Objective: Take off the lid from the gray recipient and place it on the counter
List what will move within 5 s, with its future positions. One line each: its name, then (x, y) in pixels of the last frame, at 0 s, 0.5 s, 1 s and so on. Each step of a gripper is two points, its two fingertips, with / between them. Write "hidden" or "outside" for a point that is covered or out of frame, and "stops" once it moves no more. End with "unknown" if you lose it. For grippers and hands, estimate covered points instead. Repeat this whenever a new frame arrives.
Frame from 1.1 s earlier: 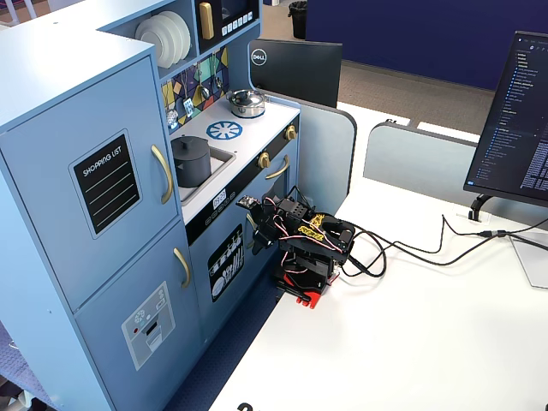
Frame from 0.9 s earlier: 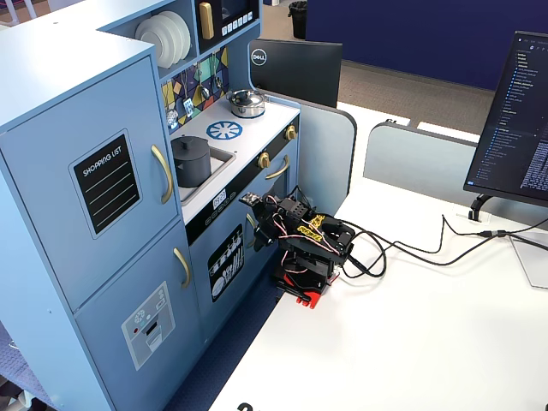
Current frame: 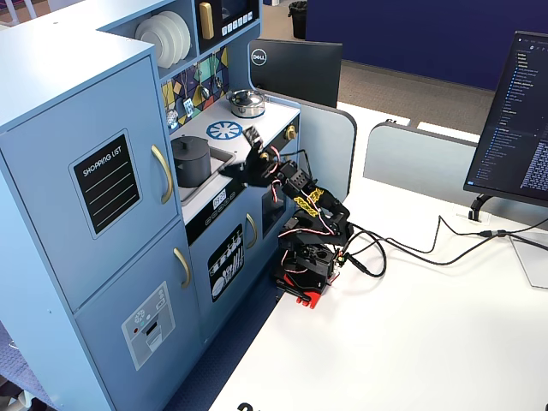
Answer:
gray pot lid: (189, 147) (189, 147) (189, 147) (189, 147) (189, 147) (191, 143) (194, 131) (223, 117) (240, 120) (239, 135) (237, 138)
black robot gripper: (218, 172)/(221, 169) (201, 159)/(211, 150) (187, 153)/(203, 139) (179, 152)/(195, 139) (175, 147)/(186, 138) (179, 141)/(185, 135) (185, 128)/(190, 123) (216, 114)/(221, 110) (234, 117)/(239, 114) (231, 131)/(237, 128) (232, 136)/(238, 134)

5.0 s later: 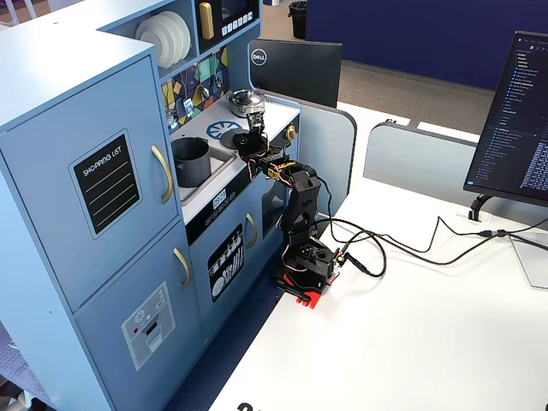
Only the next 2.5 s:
black robot gripper: (232, 136)/(238, 134) (224, 134)/(239, 130) (228, 142)/(250, 136) (239, 186)/(250, 178) (248, 237)/(250, 226) (252, 251)/(254, 247)

